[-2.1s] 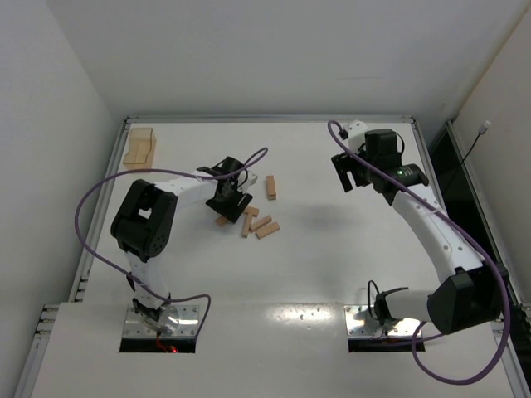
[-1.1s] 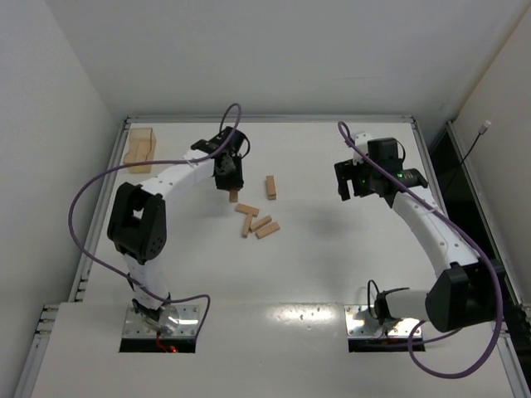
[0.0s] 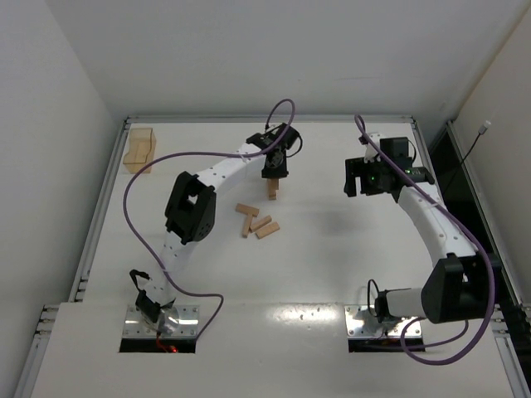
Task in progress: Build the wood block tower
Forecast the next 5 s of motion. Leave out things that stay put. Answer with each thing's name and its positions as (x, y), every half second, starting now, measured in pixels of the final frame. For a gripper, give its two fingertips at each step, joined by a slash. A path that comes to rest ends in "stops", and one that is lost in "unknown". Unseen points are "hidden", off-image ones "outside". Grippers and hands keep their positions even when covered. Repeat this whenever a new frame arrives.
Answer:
robot's left gripper: (273, 177)/(278, 177) (271, 178)/(276, 178) (269, 177)/(273, 177) (269, 178)/(273, 178) (269, 183)/(274, 183) (264, 184)/(279, 184) (260, 186)/(275, 185) (269, 185)/(273, 185) (266, 185)/(279, 185) (262, 186)/(282, 187) (257, 143)/(284, 143)
robot's right gripper: (345, 190)/(365, 186) (345, 192)/(365, 188) (345, 193)/(365, 190) (345, 194)/(365, 191) (344, 196)/(364, 193) (344, 196)/(364, 193) (345, 196)/(365, 193) (345, 196)/(364, 193) (345, 196)/(364, 194) (345, 197)/(364, 194) (332, 206)/(347, 197)

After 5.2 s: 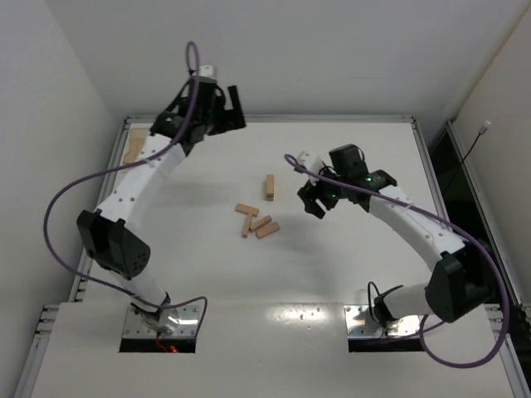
wood block: (261, 223) (261, 223) hidden hidden (269, 219) (312, 193) (313, 196) (318, 194) stops
robot's left gripper: (213, 126)/(242, 120) (152, 158)/(175, 143) (163, 161)/(184, 146) (166, 166)/(186, 151) (165, 164)/(185, 150) (162, 162)/(183, 149) (157, 165)/(180, 152) (156, 166)/(179, 154) stops
robot's right gripper: (306, 209)/(315, 194) (264, 234)/(262, 220) (256, 229)/(253, 217) (258, 227)/(258, 226) (261, 221)/(261, 219) (313, 189)/(314, 189) (313, 192)/(314, 193) (318, 187)/(326, 191) (319, 184)/(331, 182) (313, 194)/(326, 191) (317, 194)/(318, 194)

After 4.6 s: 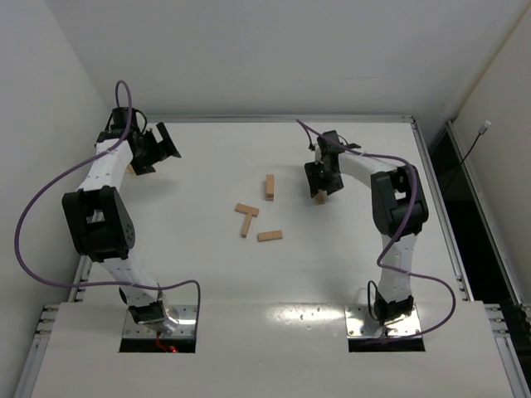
wood block: (318, 194) (317, 192) (314, 185) (300, 171) (284, 170) (275, 176) (269, 179) (268, 179) stops
robot's left gripper: (157, 169)/(179, 156) (156, 169)/(179, 156) (157, 172)/(179, 158) (156, 178)/(179, 164) (158, 180)/(180, 166) stops
robot's right gripper: (313, 196)/(325, 194) (316, 194)/(318, 194) (311, 183)/(314, 183) (298, 170)/(301, 171) (282, 174)/(285, 174) (272, 176)/(275, 176) (268, 179)/(271, 179) (266, 178)/(269, 178) (267, 178)/(270, 178) (269, 180)/(272, 181) (267, 184)/(273, 184)

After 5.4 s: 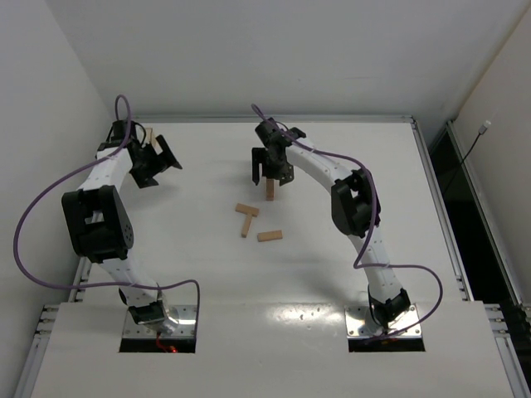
wood block: (246, 226) (246, 226) (246, 226) (246, 225) (244, 218) (232, 204) (208, 183) (212, 188) stops
robot's left gripper: (160, 183)/(181, 168) (161, 192)/(184, 180) (213, 212)/(234, 215) (239, 235)/(252, 239) (245, 229)/(248, 230) (228, 188)/(230, 188) (213, 191)/(214, 191) (209, 194)/(216, 187) (196, 198)/(209, 194) (210, 192)/(222, 191) (214, 194)/(218, 193)
robot's right gripper: (258, 184)/(277, 184) (261, 200)/(282, 188) (310, 214)/(331, 197) (330, 211)/(354, 196) (332, 213)/(355, 198) (330, 217)/(352, 203) (325, 218)/(346, 204) (322, 210)/(344, 197) (320, 207)/(342, 194) (323, 208)/(344, 196) (325, 207)/(347, 195)

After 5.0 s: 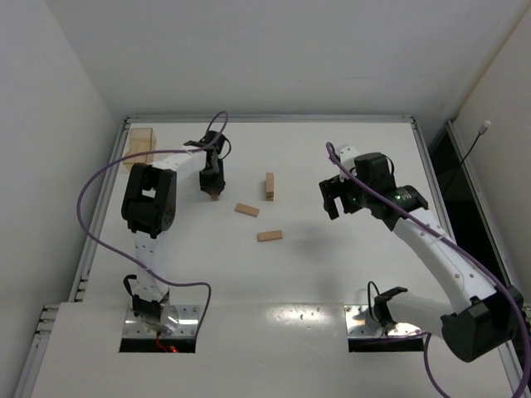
wood block: (214, 189) (244, 185) (269, 182) (273, 182) (272, 181) stops
robot's left gripper: (214, 194)/(218, 193) (235, 177)/(240, 177) (272, 193)/(277, 194) (272, 186)/(277, 187) (271, 182)/(275, 183) (267, 182)/(272, 182) (268, 183)/(272, 183) (264, 184)/(277, 185) (261, 185)/(272, 186) (265, 185)/(272, 186) (268, 186)/(273, 186)
robot's right gripper: (324, 207)/(346, 195) (323, 207)/(345, 196) (325, 206)/(348, 196) (325, 209)/(347, 200) (327, 213)/(349, 205) (326, 215)/(348, 206) stops

